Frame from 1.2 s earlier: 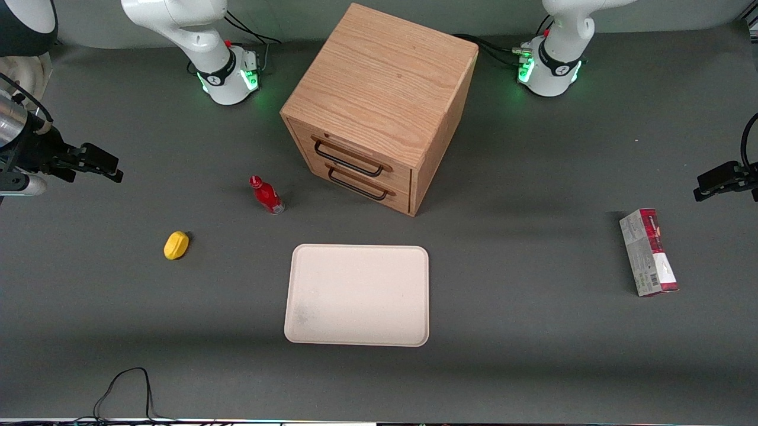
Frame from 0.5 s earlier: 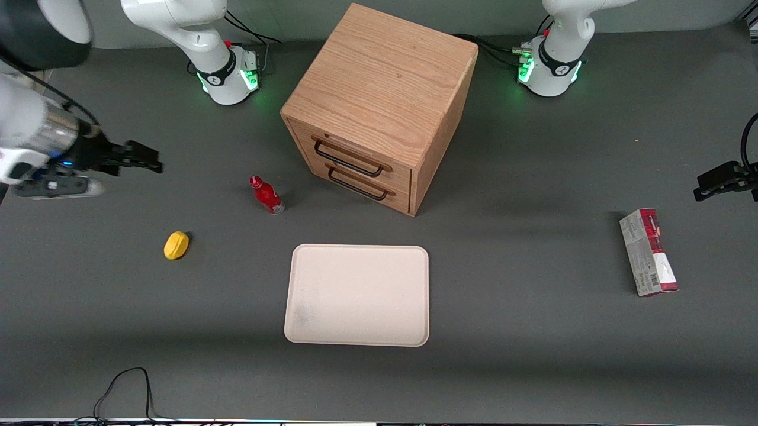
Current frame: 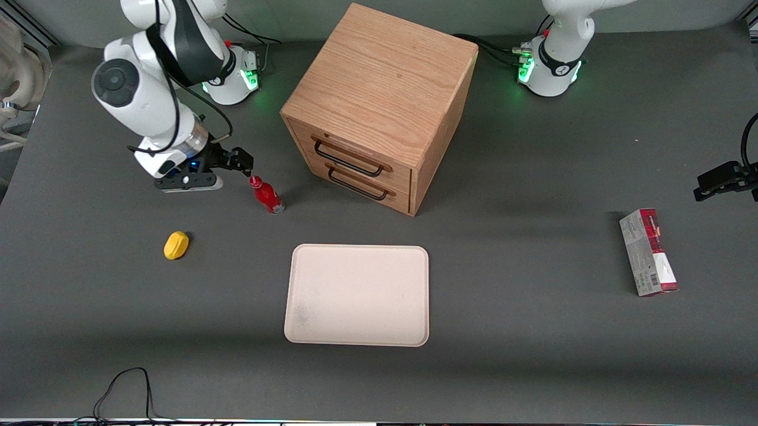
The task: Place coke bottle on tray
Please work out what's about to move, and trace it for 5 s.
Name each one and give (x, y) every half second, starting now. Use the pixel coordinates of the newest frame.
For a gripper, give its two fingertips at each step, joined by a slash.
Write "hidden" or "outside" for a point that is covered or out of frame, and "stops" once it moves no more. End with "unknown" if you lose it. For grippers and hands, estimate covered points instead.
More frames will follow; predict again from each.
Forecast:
red coke bottle: (267, 195) (267, 195) (267, 195) (267, 195) (266, 197) (239, 201) (217, 224) (250, 270) (283, 302) (292, 313) (292, 315)
gripper: (213, 176)/(248, 174) (225, 181)/(258, 179) (236, 185)/(268, 182) (247, 187)/(269, 185) (253, 188)/(264, 187) (221, 190)/(234, 189) (178, 204)/(194, 204) (235, 263)/(250, 265) (268, 296)/(282, 298) (279, 307)/(292, 308) (279, 307)/(298, 309)

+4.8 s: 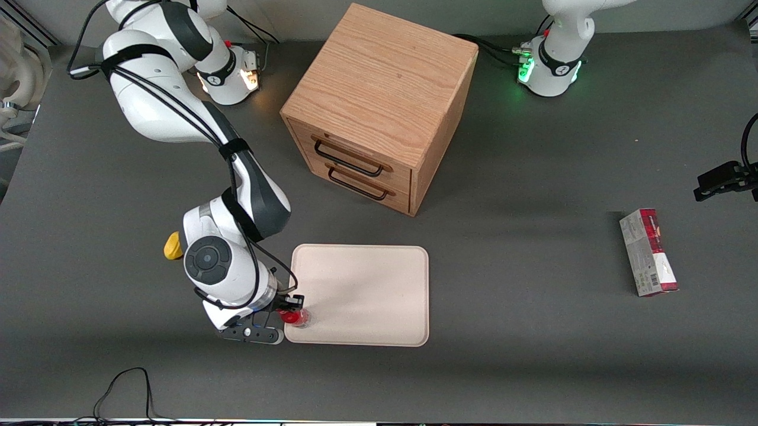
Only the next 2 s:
gripper: (280, 308)/(293, 309) (270, 308)/(305, 311) (233, 291)/(274, 293) (140, 232)/(183, 230) (80, 172)/(121, 174)

